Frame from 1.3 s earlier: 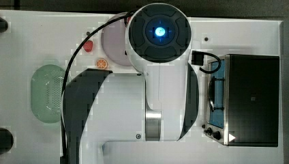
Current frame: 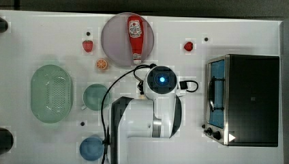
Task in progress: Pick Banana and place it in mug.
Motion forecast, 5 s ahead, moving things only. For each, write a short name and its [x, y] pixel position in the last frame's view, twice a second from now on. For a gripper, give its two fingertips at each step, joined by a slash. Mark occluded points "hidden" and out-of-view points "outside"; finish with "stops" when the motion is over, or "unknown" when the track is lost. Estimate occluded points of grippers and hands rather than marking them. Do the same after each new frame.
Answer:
peeled yellow banana: [147, 88] hidden hidden [155, 83] hidden hidden [156, 83] stops
gripper: [163, 104]/[146, 92] [161, 101]/[143, 92] [154, 110]/[137, 104] [154, 97]/[145, 93] [154, 102]/[146, 98] [154, 89]/[142, 84] [84, 100]/[71, 94] [89, 115]/[81, 110] [101, 109]/[86, 96] [96, 108]/[79, 94] [117, 98]/[95, 73]

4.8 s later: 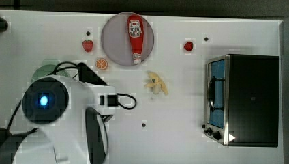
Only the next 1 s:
gripper: [104, 109]/[85, 90] [141, 110]/[122, 84] [183, 115]/[165, 86]

